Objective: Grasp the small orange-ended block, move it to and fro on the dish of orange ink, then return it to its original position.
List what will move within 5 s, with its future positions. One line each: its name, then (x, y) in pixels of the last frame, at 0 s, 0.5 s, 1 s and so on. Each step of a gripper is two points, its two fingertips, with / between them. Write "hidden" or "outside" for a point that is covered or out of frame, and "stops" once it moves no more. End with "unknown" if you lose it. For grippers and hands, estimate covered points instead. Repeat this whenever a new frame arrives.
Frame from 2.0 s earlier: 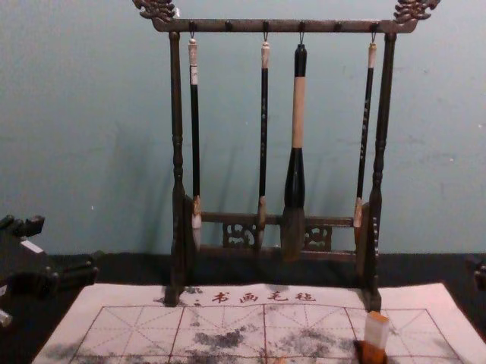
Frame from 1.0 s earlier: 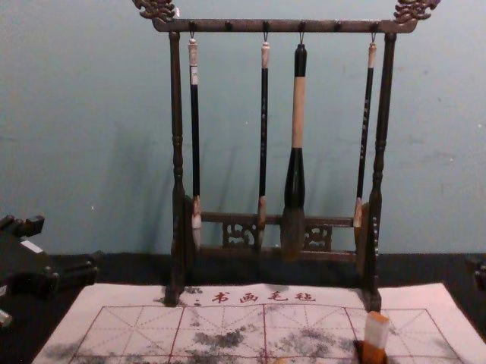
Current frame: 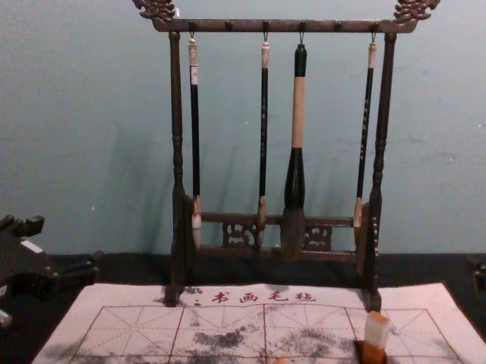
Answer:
small orange-ended block: (375, 341) (375, 341) (375, 341) (375, 341) (375, 341) (375, 341) (375, 341) (375, 342) (375, 342) (373, 342) (373, 297)
robot's right gripper: (471, 261)/outside (462, 280)/outside (433, 344)/(483, 307) (378, 342)/(428, 308) (351, 333)/(400, 302) (343, 343)/(391, 312) (342, 343)/(390, 312) (347, 338)/(383, 315) (362, 330)/(374, 323) (364, 328)/(370, 323) (366, 277)/(372, 274)

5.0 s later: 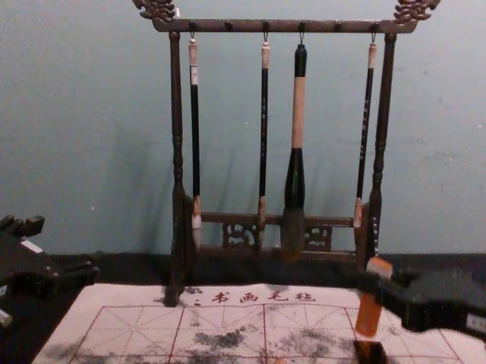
small orange-ended block: (373, 297) (327, 258) (304, 289) (280, 320) (265, 341) (268, 344) (275, 346) (286, 353) (281, 360) (259, 359) (252, 352)
robot's right gripper: (366, 277)/(372, 274) (320, 237)/(326, 233) (266, 286)/(272, 281) (258, 318)/(263, 312) (253, 330)/(258, 324) (256, 327)/(261, 322) (264, 334)/(269, 328) (275, 342)/(280, 335) (273, 358)/(278, 351) (247, 360)/(252, 353) (235, 346)/(241, 340)

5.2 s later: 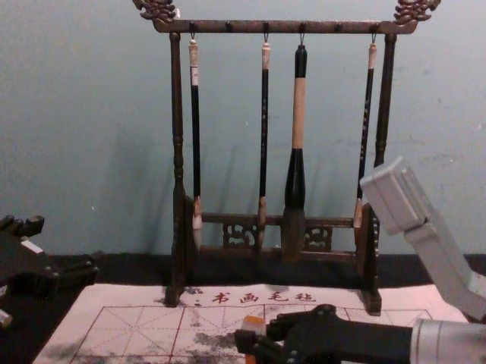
small orange-ended block: (254, 347) (270, 347) (286, 347) (274, 356) (260, 362) (246, 356) (252, 347) (260, 339) (271, 340) (282, 347) (277, 354)
robot's right gripper: (243, 338)/(248, 332) (263, 334)/(268, 328) (275, 336)/(280, 329) (274, 355)/(279, 349) (249, 362)/(255, 355) (234, 351)/(239, 344) (238, 335)/(243, 329) (245, 320)/(251, 315) (256, 324)/(262, 318) (269, 334)/(275, 329) (268, 345)/(274, 339)

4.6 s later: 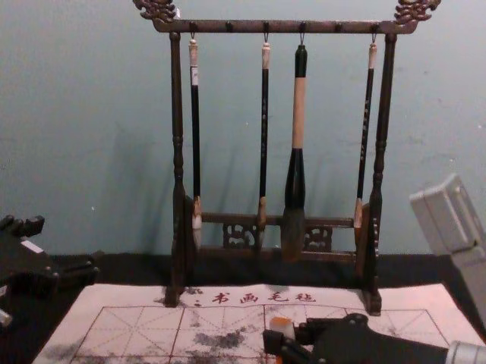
small orange-ended block: (284, 348) (275, 355) (256, 356) (242, 349) (231, 344) (243, 342) (256, 339) (266, 327) (293, 275) (363, 254) (400, 296)
robot's right gripper: (270, 336)/(276, 330) (265, 347)/(271, 341) (237, 350)/(244, 344) (221, 333)/(227, 328) (217, 329)/(223, 324) (226, 323)/(232, 317) (241, 321)/(247, 316) (250, 316)/(256, 311) (276, 241)/(282, 237) (356, 224)/(363, 221) (391, 268)/(398, 265)

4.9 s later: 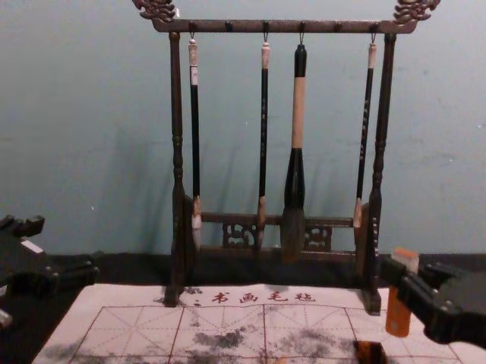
small orange-ended block: (401, 292) (394, 312) (388, 325) (381, 329) (374, 332) (369, 336) (369, 338) (365, 338) (370, 347) stops
robot's right gripper: (391, 264)/(398, 261) (385, 290)/(392, 287) (378, 295)/(385, 292) (369, 296)/(376, 293) (363, 307)/(370, 304) (358, 316)/(365, 313) (360, 321)/(367, 317) (354, 321)/(369, 314) (340, 326)/(379, 308) (335, 329)/(386, 306) (383, 242)/(440, 227)

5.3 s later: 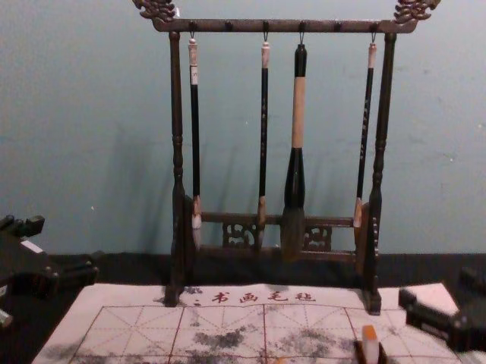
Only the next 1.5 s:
robot's right gripper: (406, 293)/(464, 272) (401, 328)/(458, 304) stops

